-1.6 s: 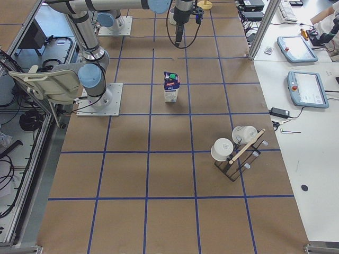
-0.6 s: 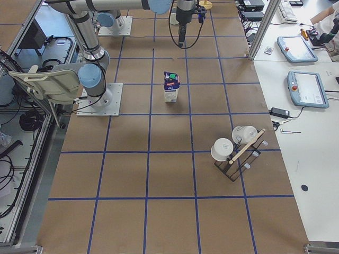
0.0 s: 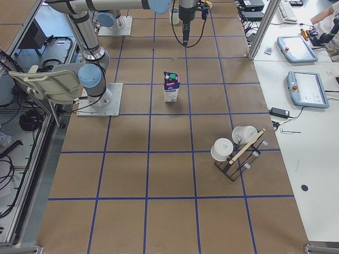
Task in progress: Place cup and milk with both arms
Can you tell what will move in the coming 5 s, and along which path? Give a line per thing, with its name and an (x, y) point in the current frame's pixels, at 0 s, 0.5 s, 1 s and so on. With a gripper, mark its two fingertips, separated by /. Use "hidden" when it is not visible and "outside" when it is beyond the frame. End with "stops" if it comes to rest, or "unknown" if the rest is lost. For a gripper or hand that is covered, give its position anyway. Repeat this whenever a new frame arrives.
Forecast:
robot's left gripper: outside outside outside outside outside outside outside outside outside/(175, 4) (174, 9)/(173, 14) (174, 15)/(173, 19)

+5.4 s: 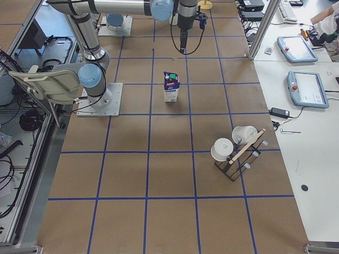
blue and white milk carton: (171, 87) (171, 87) (171, 87) (171, 87) (171, 87) (171, 87) (171, 87) (172, 86) (179, 76) (175, 68) (173, 62)
white cup: (174, 17) (173, 28) (171, 39) (170, 47) (167, 51) (165, 55) stops
robot's left gripper: (175, 17)/(175, 17) (179, 18)/(179, 18) (178, 33)/(178, 33) (169, 46)/(168, 46) (166, 49)/(165, 50) (167, 41)/(165, 47) (176, 17)/(175, 23) outside/(178, 0) outside stops
robot's right gripper: (182, 43)/(182, 53) (184, 50)/(186, 60) (184, 59)/(186, 70) (179, 68)/(179, 80) (175, 71)/(175, 82) (173, 72)/(172, 83) (172, 74)/(170, 84) (172, 76)/(171, 81) (178, 65)/(177, 70) (177, 54)/(176, 59) (171, 51)/(170, 55)

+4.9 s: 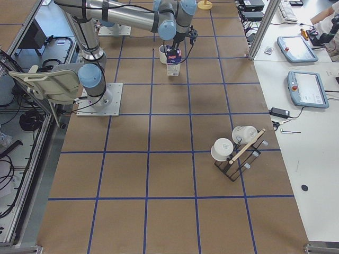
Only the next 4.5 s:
robot's right gripper: (173, 51)/(172, 55) (169, 50)/(168, 54) (168, 48)/(168, 53) (170, 49)/(169, 53) (173, 43)/(173, 52) (181, 42)/(180, 52) (180, 43)/(179, 52) (179, 39)/(177, 49) (178, 36)/(176, 47) (177, 36)/(175, 47)

